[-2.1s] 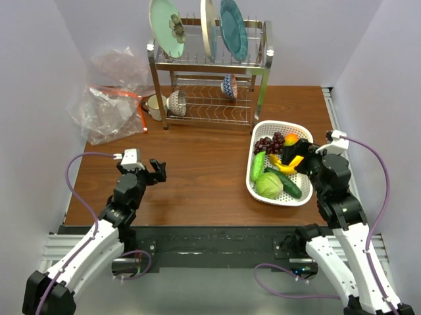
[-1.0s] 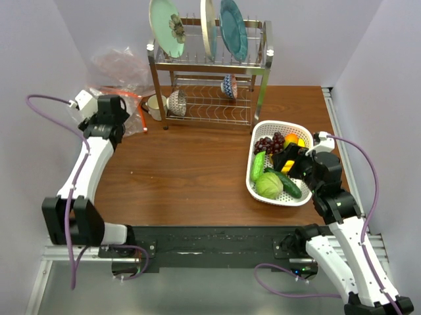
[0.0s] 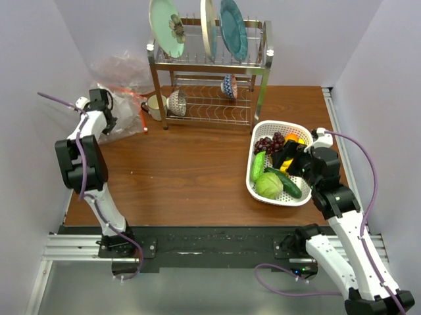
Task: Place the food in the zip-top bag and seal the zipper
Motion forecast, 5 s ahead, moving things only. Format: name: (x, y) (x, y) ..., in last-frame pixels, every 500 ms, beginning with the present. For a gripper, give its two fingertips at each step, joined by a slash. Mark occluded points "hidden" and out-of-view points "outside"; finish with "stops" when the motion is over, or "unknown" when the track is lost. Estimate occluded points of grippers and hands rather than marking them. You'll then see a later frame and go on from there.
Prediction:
clear zip-top bag with orange zipper: (111, 110) (107, 119) (115, 131) (141, 147) (187, 168) (198, 171) (198, 171) (198, 171) (193, 170) (189, 169) (189, 169)
robot's left gripper: (108, 130)/(108, 130) (95, 121)/(95, 121) (106, 135)/(106, 135) (147, 122)/(147, 122) (142, 137)/(161, 126) (183, 158)/(203, 159) (223, 167)/(235, 172) (222, 174)/(235, 180) (221, 178)/(221, 178) (211, 166)/(223, 169) (212, 169)/(223, 174)
robot's right gripper: (272, 154)/(294, 159) (269, 154)/(290, 159) (265, 154)/(285, 158) (263, 155)/(283, 159) (262, 155)/(282, 160) (263, 159)/(282, 163) (272, 160)/(292, 164) (272, 160)/(292, 165) (268, 161)/(289, 165) (255, 164)/(272, 166) (257, 163)/(275, 166)

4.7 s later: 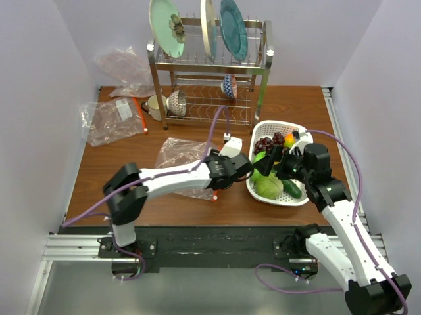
clear zip-top bag with orange zipper: (189, 169) (189, 169) (184, 166) (194, 159) (195, 163) (196, 164) (199, 164) (202, 164) (204, 165) (202, 170) (199, 175)
robot's left gripper: (211, 168)/(224, 173) (214, 168)/(224, 172) (213, 170)/(213, 170) (207, 154)/(207, 154) (209, 162)/(209, 162) (212, 164)/(212, 164) (214, 164)/(214, 164) (215, 165)/(215, 165) (206, 162)/(206, 162) (207, 161)/(210, 162) (216, 164)/(224, 167)
robot's right gripper: (255, 164)/(272, 166) (260, 160)/(279, 163) (260, 161)/(279, 164) (246, 163)/(259, 167) (225, 162)/(238, 163) (226, 152)/(236, 155) (224, 147)/(233, 150) (221, 153)/(224, 154) (225, 154)/(225, 154) (227, 159)/(227, 159) (224, 160)/(224, 160)

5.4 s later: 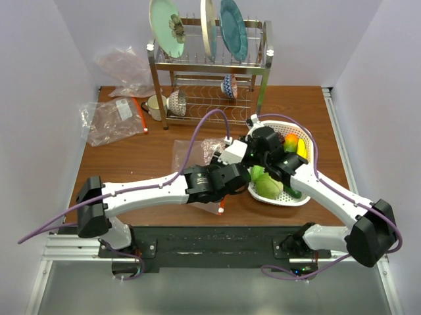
clear zip-top bag with orange zipper: (199, 175) (199, 174) (201, 172) (202, 169) (202, 167) (203, 168) (202, 167) (196, 164) (194, 162) (198, 161) (203, 160)
robot's left gripper: (217, 169)/(227, 174) (213, 171)/(214, 172) (212, 168)/(212, 168) (205, 162)/(205, 162) (208, 163)/(208, 163) (207, 164)/(207, 164) (202, 164)/(202, 164) (190, 155)/(190, 155) (199, 159)/(199, 159) (205, 155)/(205, 155) (209, 156)/(209, 156)
robot's right gripper: (225, 159)/(225, 159) (226, 159)/(226, 159) (229, 163)/(229, 163) (221, 166)/(230, 166) (209, 163)/(222, 162) (216, 154)/(219, 154) (223, 157)/(225, 156) (221, 158)/(237, 157) (213, 162)/(229, 158) (244, 167)/(264, 165) (262, 177)/(286, 178)

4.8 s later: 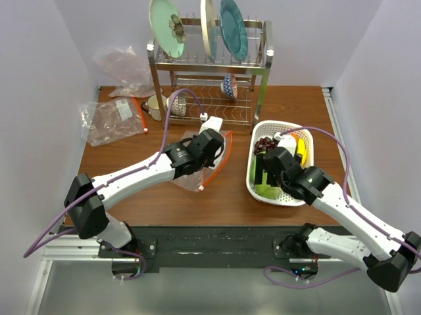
clear zip-top bag with orange zipper: (202, 160) (204, 160) (205, 160) (207, 158) (207, 157) (205, 157) (205, 153) (209, 151) (212, 152) (215, 156) (222, 159)
round green cabbage: (269, 186) (267, 186) (263, 180) (253, 161) (238, 147) (229, 146) (230, 149) (230, 152) (230, 149) (230, 157) (218, 169)
robot's left gripper: (208, 155)/(208, 155) (209, 156)/(209, 156) (208, 156)/(208, 156) (212, 151)/(212, 151) (214, 150)/(214, 150) (215, 149)/(215, 149) (218, 140)/(218, 140) (227, 141)/(227, 141) (221, 136)/(221, 136) (220, 139)/(220, 139) (218, 138)/(218, 138)
robot's right gripper: (258, 174)/(283, 174) (260, 181)/(283, 183) (260, 181)/(277, 183) (255, 158)/(269, 159) (234, 138)/(246, 137) (227, 141)/(237, 141) (228, 146)/(238, 147) (225, 147)/(236, 148) (228, 143)/(244, 146) (231, 140)/(250, 142) (235, 141)/(253, 142)

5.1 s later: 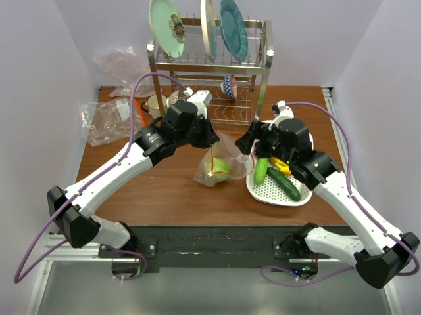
clear zip-top bag with orange zipper: (222, 159) (219, 159) (206, 155) (198, 154) stops
round green cabbage: (217, 170) (211, 169) (202, 166) (195, 166) stops
light green bumpy gourd: (261, 170) (261, 170) (261, 170) (261, 170) (261, 170) (261, 170) (261, 170) (261, 170) (261, 170) (261, 170) (257, 161)
robot's left gripper: (218, 138)/(218, 138) (217, 138)/(217, 138) (200, 139)/(200, 139) (175, 134)/(184, 136) (181, 135)/(192, 139) (187, 136)/(194, 139) (189, 140)/(189, 140) (191, 139)/(191, 139) stops
robot's right gripper: (237, 142)/(255, 143) (246, 156)/(251, 156) (231, 147)/(231, 147) (220, 138)/(220, 138) (220, 137)/(220, 137) (220, 137)/(220, 137) (219, 137)/(220, 137) (228, 141)/(242, 140) (248, 162)/(265, 162) (253, 171)/(267, 172) (259, 174)/(267, 175)

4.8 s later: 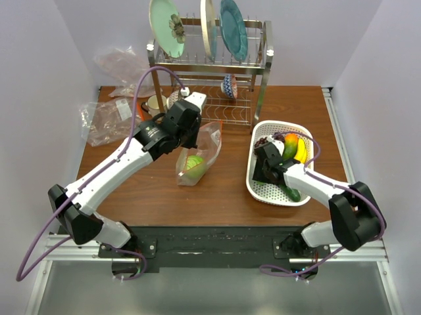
light green bumpy gourd: (262, 170) (247, 142) (224, 143) (209, 153) (210, 156) stops
dark green cucumber: (284, 184) (284, 184) (284, 184) (284, 184) (284, 184) (284, 184) (284, 184) (284, 184) (280, 182) (276, 165) (258, 135)
robot's right gripper: (257, 177)/(266, 178) (254, 148)/(263, 149) (219, 154)/(226, 153) (208, 162)/(214, 163) (201, 150)/(214, 155) (216, 141)/(231, 144) (256, 145)/(273, 147) (265, 171)/(286, 172) (270, 178)/(288, 182) (272, 168)/(283, 170) (253, 127)/(261, 127)

